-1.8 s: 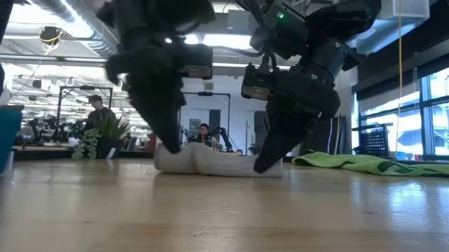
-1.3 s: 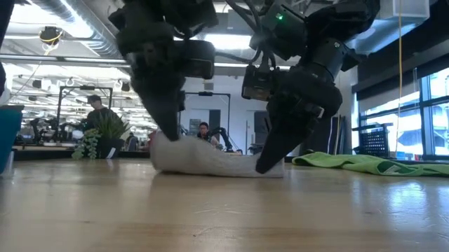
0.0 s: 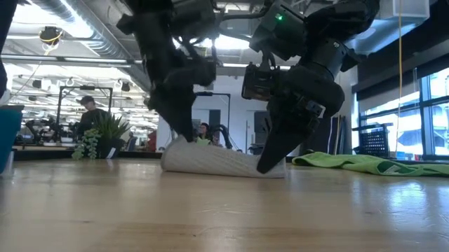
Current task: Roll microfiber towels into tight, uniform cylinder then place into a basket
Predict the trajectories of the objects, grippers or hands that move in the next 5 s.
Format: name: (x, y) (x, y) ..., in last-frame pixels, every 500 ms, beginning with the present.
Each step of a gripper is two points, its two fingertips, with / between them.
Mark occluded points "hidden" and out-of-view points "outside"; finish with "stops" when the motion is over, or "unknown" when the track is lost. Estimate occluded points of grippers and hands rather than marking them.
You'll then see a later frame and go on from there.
robot's left gripper: (190, 139)/(190, 139) (187, 160)/(187, 160) (182, 125)/(182, 125) (160, 112)/(160, 112) (160, 126)/(155, 129) (169, 148)/(164, 155) (163, 178)/(159, 187) (153, 181)/(153, 181) (184, 129)/(184, 129) (193, 137)/(193, 137) (203, 151)/(203, 151)

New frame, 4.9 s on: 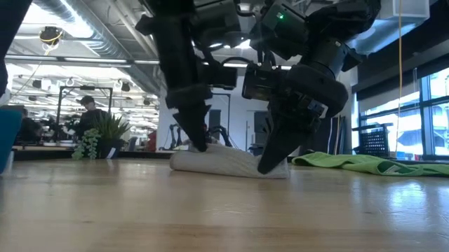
white waffle towel: (228, 163) (232, 164) (239, 164) (246, 163) (250, 163) (254, 164) (257, 164) (253, 164) (247, 163) (234, 157) (222, 155)
robot's left gripper: (201, 150)/(201, 150) (203, 159)/(203, 159) (204, 167)/(204, 167) (207, 168)/(207, 168) (209, 169)/(209, 169) (214, 170)/(214, 170) (212, 173)/(212, 173) (200, 178)/(200, 178) (190, 181)/(190, 181) (174, 183)/(174, 183) (160, 184)/(160, 184)
robot's right gripper: (274, 186)/(273, 186) (274, 186)/(274, 186) (279, 174)/(278, 174) (289, 160)/(289, 160) (299, 161)/(298, 161) (323, 168)/(322, 168) (334, 171)/(333, 170) (333, 170)/(331, 170) (328, 160)/(326, 160) (296, 129)/(295, 130) (259, 138)/(258, 139)

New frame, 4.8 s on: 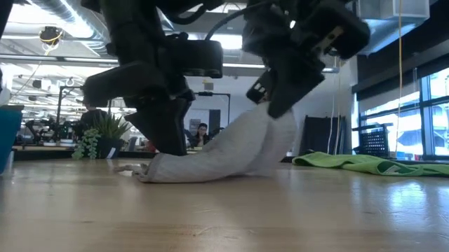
white waffle towel: (226, 153) (215, 160) (199, 164) (182, 165) (178, 164) (171, 164) (165, 164) (153, 165) stops
robot's left gripper: (164, 184)/(164, 184) (157, 184)/(157, 184) (143, 176)/(143, 176) (124, 161)/(124, 161) (110, 163)/(110, 163) (100, 182)/(100, 182) (94, 183)/(94, 183) (80, 161)/(80, 161) (86, 162)/(84, 164) (90, 151)/(88, 155) (116, 107)/(113, 105)
robot's right gripper: (271, 117)/(269, 118) (241, 149)/(240, 150) (244, 167)/(243, 167) (244, 168)/(243, 168) (244, 168)/(243, 168) (238, 154)/(237, 155) (213, 164)/(212, 164) (211, 175)/(211, 175) stops

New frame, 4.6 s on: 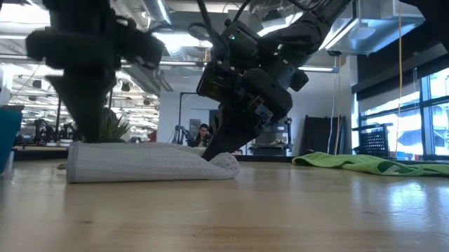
white waffle towel: (150, 163) (151, 163) (152, 163) (152, 162) (153, 161) (153, 160) (151, 161) (151, 162) (154, 161) (156, 159) (157, 155)
robot's left gripper: (93, 140)/(91, 143) (114, 123)/(107, 122) (100, 188)/(92, 196) (93, 192)/(87, 198) (89, 193)/(87, 195) (86, 195)/(85, 195) (86, 195)/(86, 195) (85, 189)/(85, 189) (72, 193)/(72, 193) (67, 154)/(65, 154) (77, 139)/(77, 139)
robot's right gripper: (212, 176)/(211, 176) (212, 175)/(211, 176) (209, 172)/(208, 173) (202, 161)/(199, 167) (221, 121)/(215, 125) (240, 145)/(224, 137) (217, 178)/(205, 165) (210, 181)/(209, 180) (228, 178)/(227, 178) (229, 149)/(227, 151) (226, 131)/(225, 134)

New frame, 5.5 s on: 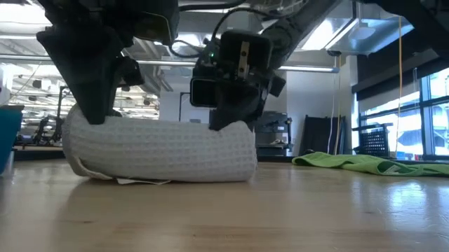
white waffle towel: (159, 150) (151, 154) (149, 158) (149, 161) (150, 159) (153, 159) (158, 161) stops
robot's left gripper: (77, 123)/(77, 123) (79, 124)/(79, 124) (80, 136)/(80, 136) (85, 146)/(82, 145) (84, 142)/(84, 142) (100, 135)/(100, 135) (119, 141)/(119, 141) (113, 167)/(113, 167) stops
robot's right gripper: (219, 134)/(219, 137) (209, 159)/(209, 162) (207, 172)/(208, 174) (208, 173)/(209, 175) (208, 173)/(209, 175) (209, 174)/(210, 176) (211, 176)/(211, 178) (209, 176)/(209, 178) (207, 173)/(208, 176) (200, 164)/(200, 170) (195, 160)/(196, 165)

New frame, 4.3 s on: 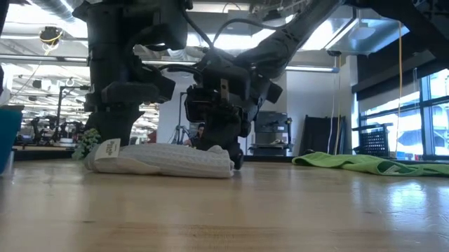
robot's right gripper: (202, 167)/(202, 172) (197, 164)/(198, 169) (197, 158)/(197, 163) (194, 152)/(196, 164) (202, 148)/(203, 159) (209, 127)/(210, 135) (203, 136)/(199, 140) (214, 168)/(211, 167) (203, 158)/(200, 157) (198, 152)/(196, 152) (197, 151)/(195, 151)

